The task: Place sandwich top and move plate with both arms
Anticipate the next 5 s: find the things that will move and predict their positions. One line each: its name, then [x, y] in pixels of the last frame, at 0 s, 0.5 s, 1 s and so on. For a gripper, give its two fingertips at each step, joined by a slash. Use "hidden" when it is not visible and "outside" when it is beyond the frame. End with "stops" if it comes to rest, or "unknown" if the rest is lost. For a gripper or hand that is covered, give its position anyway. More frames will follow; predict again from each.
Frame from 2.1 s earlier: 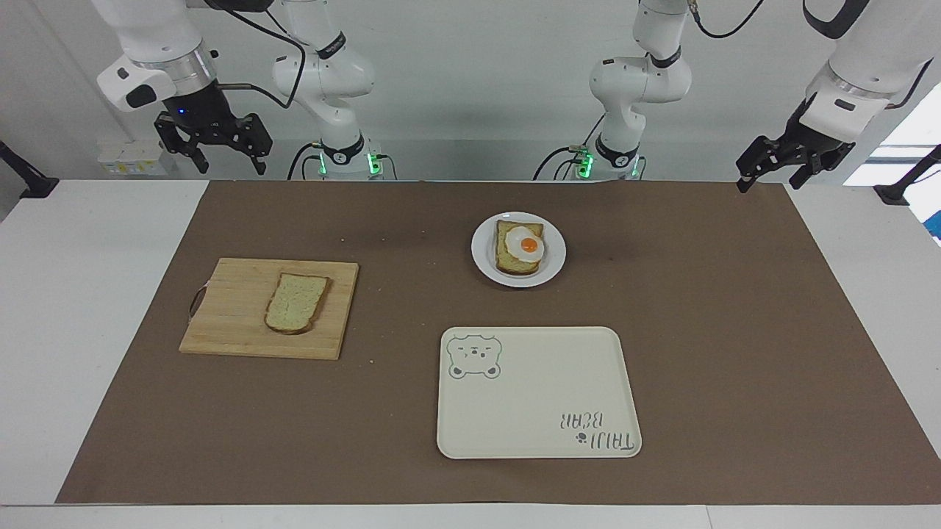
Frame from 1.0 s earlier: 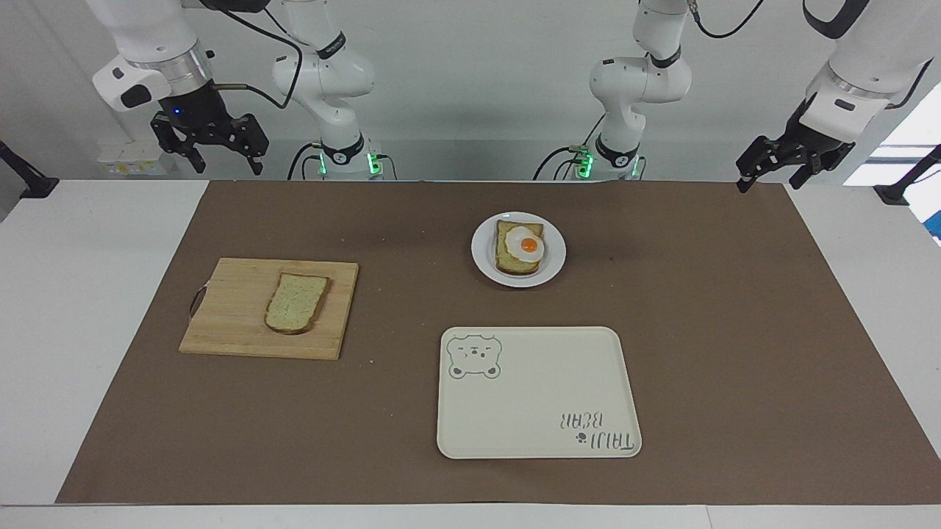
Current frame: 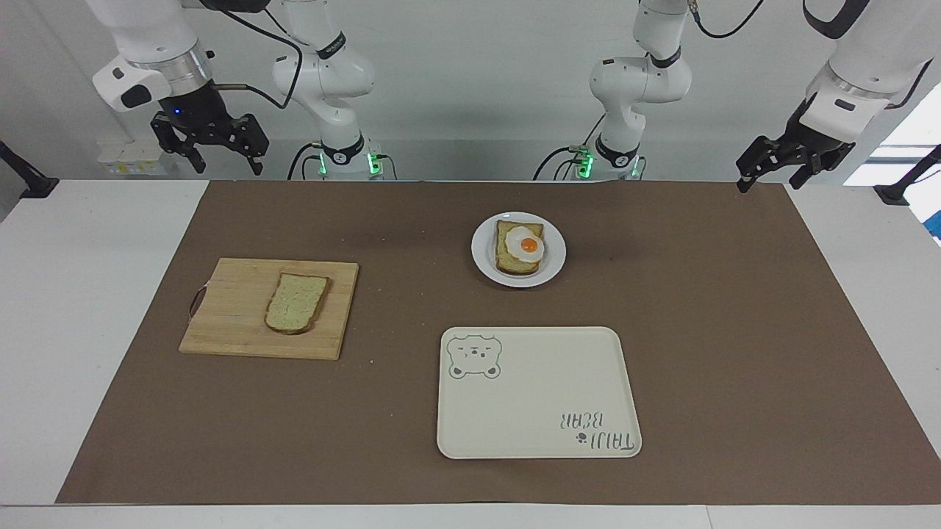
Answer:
robot's right gripper: [203, 169]/[256, 171] [199, 168]/[252, 171] [197, 169]/[249, 172] [192, 172]/[245, 175] [182, 184]/[235, 187] [193, 232]/[243, 234] [215, 291]/[259, 291] [245, 306]/[284, 306] [253, 316]/[290, 315] [261, 315]/[296, 313] [270, 316]/[287, 315]

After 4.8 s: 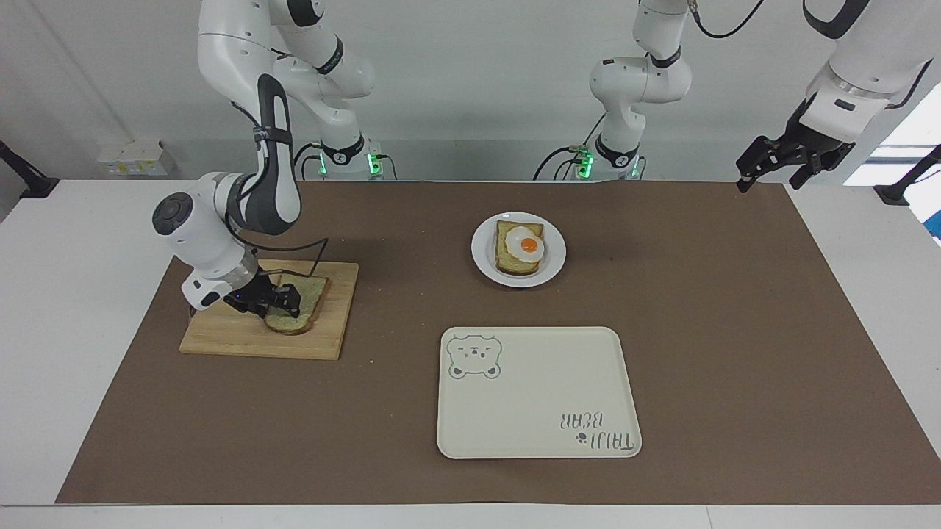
plain bread slice: [297, 303] [300, 304] [304, 305] [317, 288] [349, 267] [401, 255] [444, 240] [485, 223] [512, 220] [517, 228] [519, 231]
robot's left gripper: [744, 188]/[793, 185] [744, 188]/[793, 185] [744, 188]/[793, 185] [744, 188]/[793, 185] [744, 188]/[793, 185] [744, 188]/[793, 185] [744, 188]/[793, 185] [744, 188]/[793, 185] [744, 188]/[793, 185] [734, 188]/[782, 186] [719, 198]/[765, 197]
robot's right gripper: [269, 316]/[291, 315] [275, 316]/[284, 316] [279, 317]/[284, 317] [285, 295]/[290, 294] [327, 276]/[332, 275] [382, 265]/[387, 264] [441, 240]/[446, 240] [471, 221]/[476, 220] [495, 230]/[500, 229] [502, 240]/[506, 239] [500, 242]/[514, 237]

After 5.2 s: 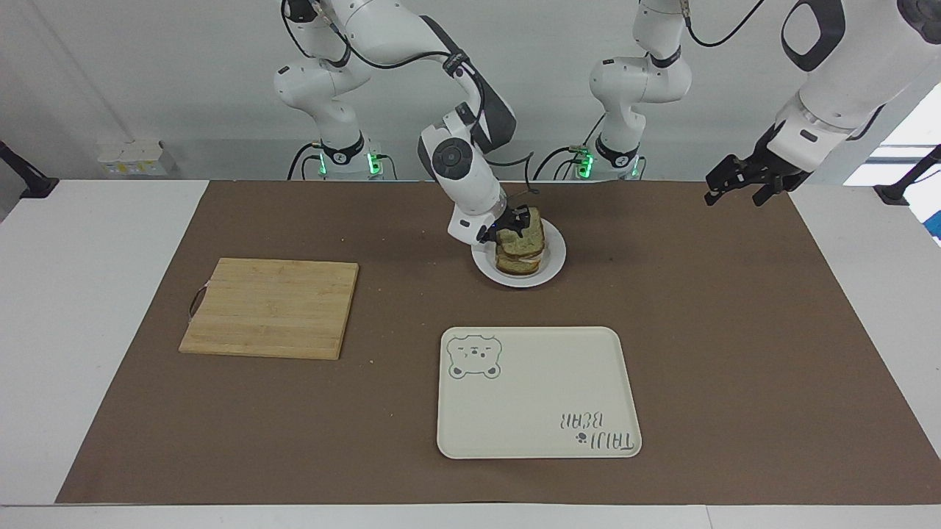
plain bread slice: [519, 231] [519, 231] [519, 231] [519, 231] [519, 231] [518, 231] [515, 229] [519, 230] [528, 234] [539, 243] [554, 273]
white round plate: [519, 248] [519, 248] [519, 248] [519, 248] [519, 248] [518, 248] [512, 247] [516, 248] [525, 252] [536, 263] [554, 297]
bread slice with fried egg: [519, 247] [519, 247] [519, 247] [519, 247] [519, 247] [518, 247] [512, 244] [516, 245] [525, 250] [536, 260] [554, 293]
robot's left gripper: [697, 208]/[741, 208] [650, 225]/[689, 230] [598, 237]/[631, 247] [562, 241]/[580, 250] [553, 241]/[566, 247] [547, 243]/[557, 247] [540, 245]/[546, 248] [545, 246]/[548, 248] [556, 248]/[559, 250] [568, 256]/[570, 258] [588, 287]/[590, 289]
robot's right gripper: [496, 244]/[523, 234] [471, 247]/[509, 232] [412, 252]/[456, 240] [323, 230]/[373, 226] [277, 198]/[330, 198] [233, 172]/[287, 176] [223, 163]/[275, 168] stops

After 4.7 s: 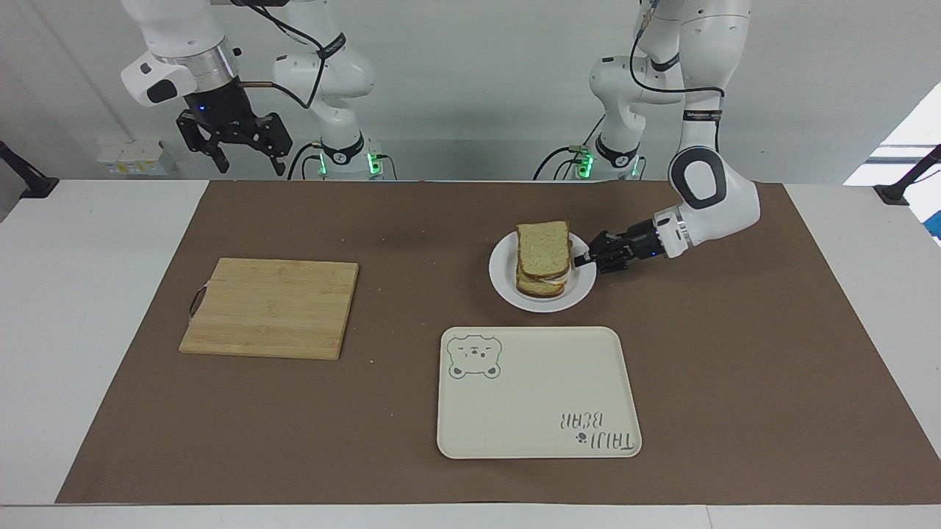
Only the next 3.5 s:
plain bread slice: [544, 250] [560, 287] [558, 327] [547, 350] [538, 367] stops
white round plate: [543, 270] [560, 312] [560, 352] [548, 375] [538, 392] stops
bread slice with fried egg: [543, 267] [560, 308] [560, 348] [548, 370] [538, 388] stops
robot's left gripper: [577, 266]/[578, 267] [595, 300]/[597, 302] [596, 338]/[598, 339] [578, 369]/[580, 370] [588, 365]/[605, 373] [616, 347]/[643, 350] [677, 310]/[719, 309] [719, 239]/[765, 236]

